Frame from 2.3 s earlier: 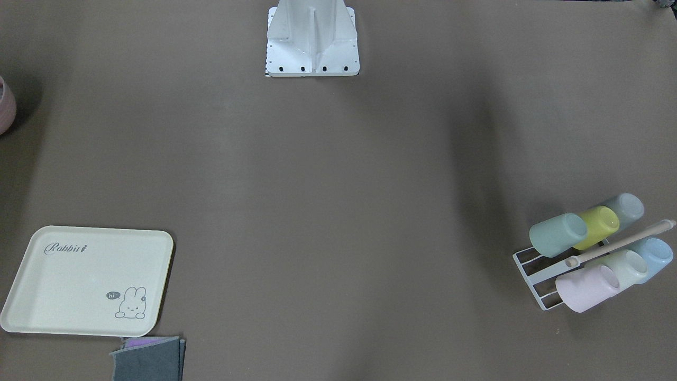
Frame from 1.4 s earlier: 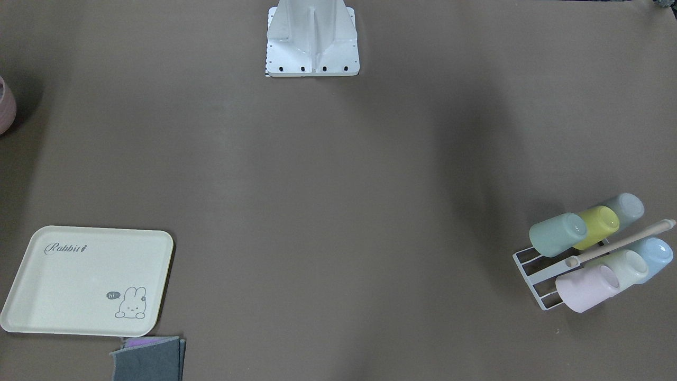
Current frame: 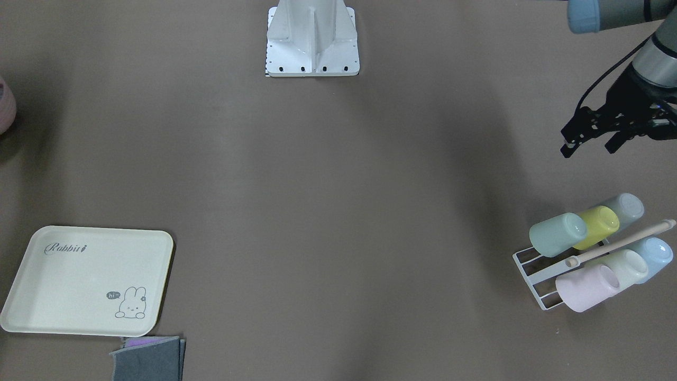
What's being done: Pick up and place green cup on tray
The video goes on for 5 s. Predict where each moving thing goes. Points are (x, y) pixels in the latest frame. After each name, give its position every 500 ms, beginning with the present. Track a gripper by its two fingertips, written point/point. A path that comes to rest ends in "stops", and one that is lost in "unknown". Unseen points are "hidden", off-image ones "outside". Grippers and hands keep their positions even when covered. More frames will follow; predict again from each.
cream rabbit tray: (88, 280) (88, 280) (88, 280) (88, 280) (88, 280) (88, 280) (90, 276) (93, 270) (96, 265) (97, 267) (114, 254)
robot's left gripper: (606, 150)/(564, 154) (573, 153)/(525, 145) (547, 143)/(505, 131) (522, 167)/(513, 148) (499, 191)/(516, 168) (518, 198)/(539, 176) (525, 207)/(545, 187) (519, 218)/(542, 201) (533, 226)/(555, 209) (541, 236)/(562, 219) (543, 246)/(565, 228)
robot's right gripper: outside outside (21, 241)/outside (33, 246)/outside (39, 252)/(4, 257) (39, 256)/(9, 261) (35, 259)/(18, 261) (33, 259)/(21, 261) (29, 259)/(26, 260) (26, 258)/(24, 258) (7, 253)/(5, 253)

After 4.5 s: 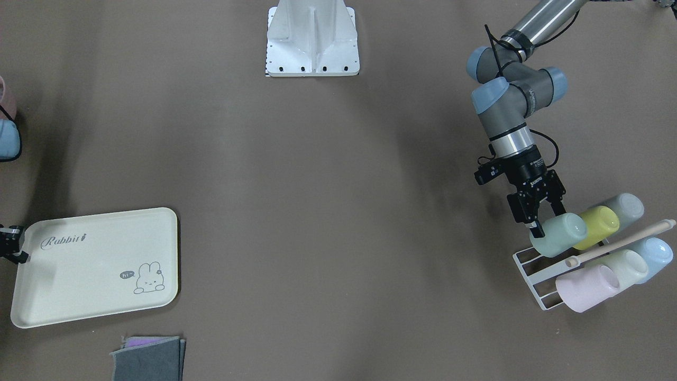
cream rabbit tray: (97, 267) (114, 254) (131, 241) (203, 224) (287, 205) (303, 202) (311, 200) (318, 199) stops
green cup: (557, 234) (558, 235) (559, 236) (560, 237) (561, 238) (561, 238) (562, 237) (564, 234) (573, 220) (582, 205) (579, 190)
robot's left gripper: (541, 236)/(562, 219) (543, 246)/(565, 228) (548, 256)/(569, 238) (546, 260)/(567, 242) (546, 261)/(565, 245) (550, 261)/(567, 247) (546, 261)/(565, 248) (549, 258)/(569, 246) (559, 247)/(580, 236) (568, 232)/(591, 222) (568, 208)/(586, 204)
robot's right gripper: (26, 258)/(24, 258) (7, 253)/(5, 253) (37, 235)/(35, 236) (153, 204)/(152, 204) (225, 193)/(223, 194) (244, 188)/(242, 188) (249, 188)/(247, 188) (252, 188)/(250, 189) (251, 190)/(244, 192) (241, 192)/(208, 199) (161, 179)/(122, 186)

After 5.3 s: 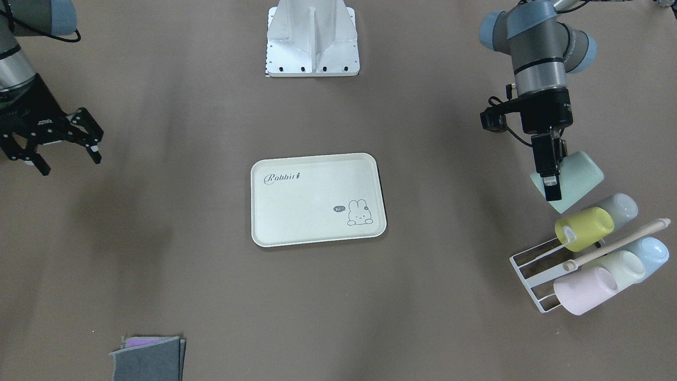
green cup: (567, 181) (514, 180) (464, 182) (420, 184) (376, 179) (343, 176) (327, 181) (320, 187) (318, 192) (316, 197) (316, 200)
robot's left gripper: (555, 201)/(563, 199) (505, 192)/(491, 189) (469, 198)/(446, 190) (422, 203)/(398, 190) (382, 198)/(357, 183) (351, 192)/(327, 177) (332, 198)/(308, 184) (328, 204)/(303, 192) stops
robot's right gripper: (100, 162)/(53, 173) outside outside outside outside outside outside outside outside stops

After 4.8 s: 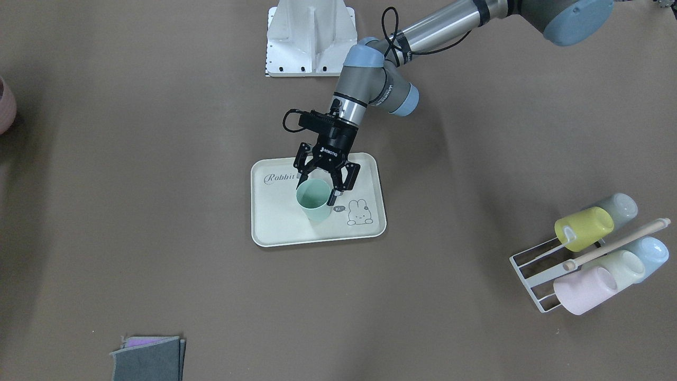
robot's left gripper: (328, 204)/(301, 191) (329, 203)/(299, 188) (336, 199)/(303, 183) (361, 202)/(324, 184) (432, 213)/(384, 195) (578, 237)/(518, 222) outside/(664, 236) outside outside outside outside

